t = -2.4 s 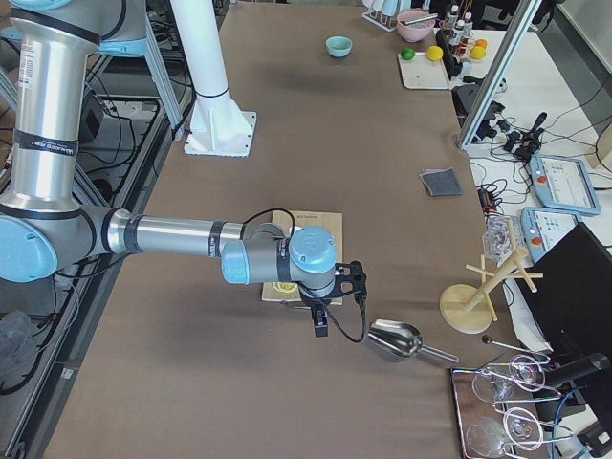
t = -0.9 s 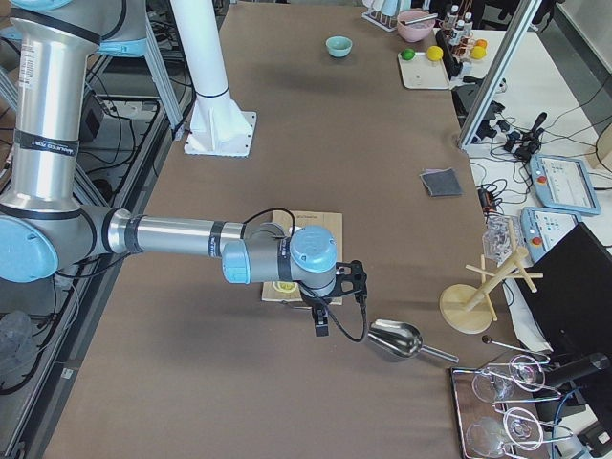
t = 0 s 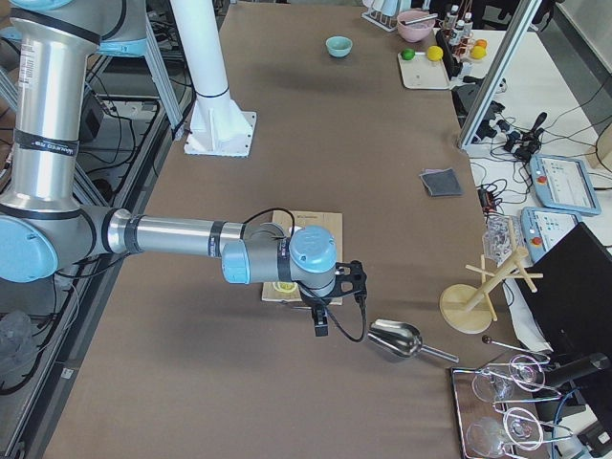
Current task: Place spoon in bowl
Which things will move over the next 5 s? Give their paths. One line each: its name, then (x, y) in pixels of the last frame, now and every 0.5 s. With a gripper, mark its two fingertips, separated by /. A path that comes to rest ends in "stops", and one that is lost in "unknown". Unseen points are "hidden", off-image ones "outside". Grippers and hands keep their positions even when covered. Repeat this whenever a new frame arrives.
robot's left gripper: outside outside outside outside (342, 10)/(339, 16) (338, 25)/(336, 31) (339, 30)/(336, 38) (341, 35)/(338, 42) (340, 42)/(338, 46) (339, 46)/(338, 46) (342, 48)/(342, 48)
robot's right gripper: (317, 294)/(321, 328) (317, 294)/(321, 328) (318, 292)/(323, 325) (322, 289)/(330, 321) (323, 284)/(332, 316) (328, 269)/(335, 299) (327, 258)/(334, 288) (326, 253)/(334, 283) (326, 252)/(333, 282) (327, 251)/(334, 281) (342, 233)/(346, 262)

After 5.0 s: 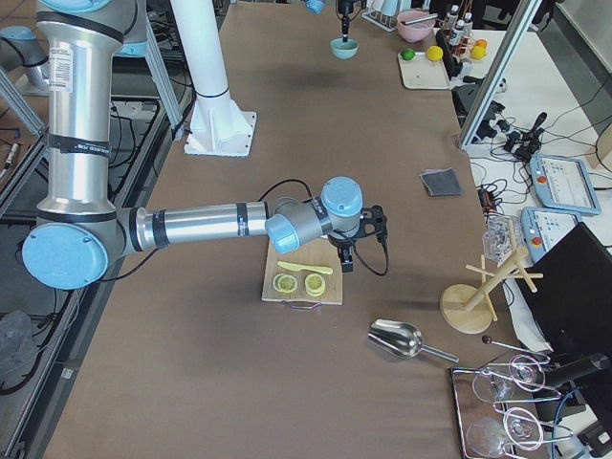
light green bowl: (344, 48) (338, 81) (333, 113) (329, 123) (327, 131) stops
white spoon: hidden hidden (309, 233) (309, 233) (309, 233) (309, 233) (309, 233) (309, 233) (309, 233) (320, 205) (328, 174)
robot's left gripper: (342, 47)/(342, 47) (341, 71)/(341, 72) (329, 107)/(329, 108) (325, 121)/(325, 121) (323, 123)/(323, 124) (322, 123)/(322, 124) (322, 120)/(323, 125) (322, 120)/(323, 125) (323, 119)/(324, 125) (324, 112)/(326, 117) (333, 76)/(332, 85)
robot's right gripper: (341, 235)/(345, 264) (344, 206)/(346, 232) (333, 200)/(335, 223) (328, 205)/(329, 228) (325, 210)/(325, 232) (322, 219)/(321, 239) (318, 226)/(317, 239) (316, 228)/(315, 240) (316, 232)/(316, 236) (323, 210)/(323, 214) (339, 154)/(339, 157)

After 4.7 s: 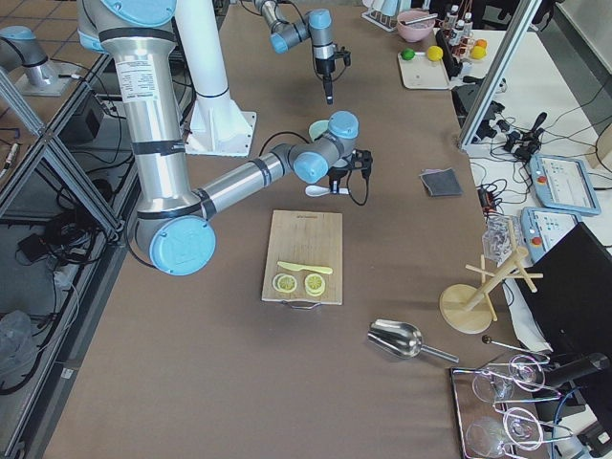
white spoon: (325, 191) (329, 163) (334, 136) (335, 131) (335, 134) stops
robot's left gripper: (327, 101)/(328, 107) (337, 67)/(335, 76) (341, 60)/(338, 70) (342, 62)/(339, 71) (342, 63)/(339, 72) (345, 55)/(342, 64) (349, 25)/(345, 33) (339, 5)/(335, 13) outside/(332, 5) outside/(327, 4) outside/(325, 4)
robot's right gripper: (331, 191)/(331, 195) (339, 138)/(339, 142) (342, 126)/(342, 129) (336, 128)/(336, 131) (336, 127)/(336, 131) (341, 124)/(337, 140) (343, 155)/(343, 175) (347, 202)/(353, 225) (337, 262)/(346, 290) (334, 275)/(344, 305) (334, 275)/(343, 306)

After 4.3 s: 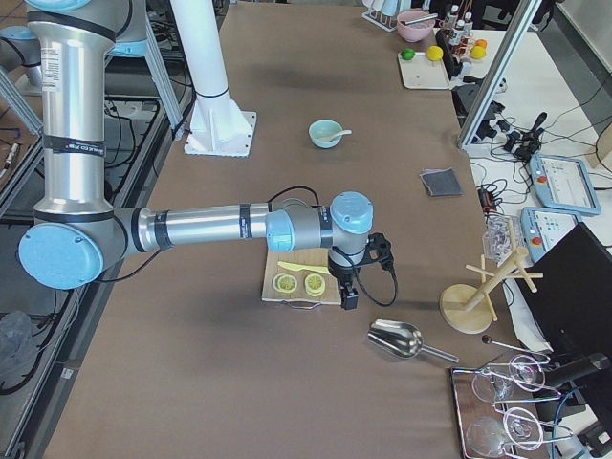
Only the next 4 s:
robot's right gripper: (335, 275)/(345, 304) (334, 275)/(343, 306) (333, 272)/(342, 303) (329, 274)/(337, 305) (328, 274)/(336, 306) (329, 276)/(336, 308) (328, 280)/(334, 312) (326, 283)/(331, 316) (325, 283)/(330, 316)

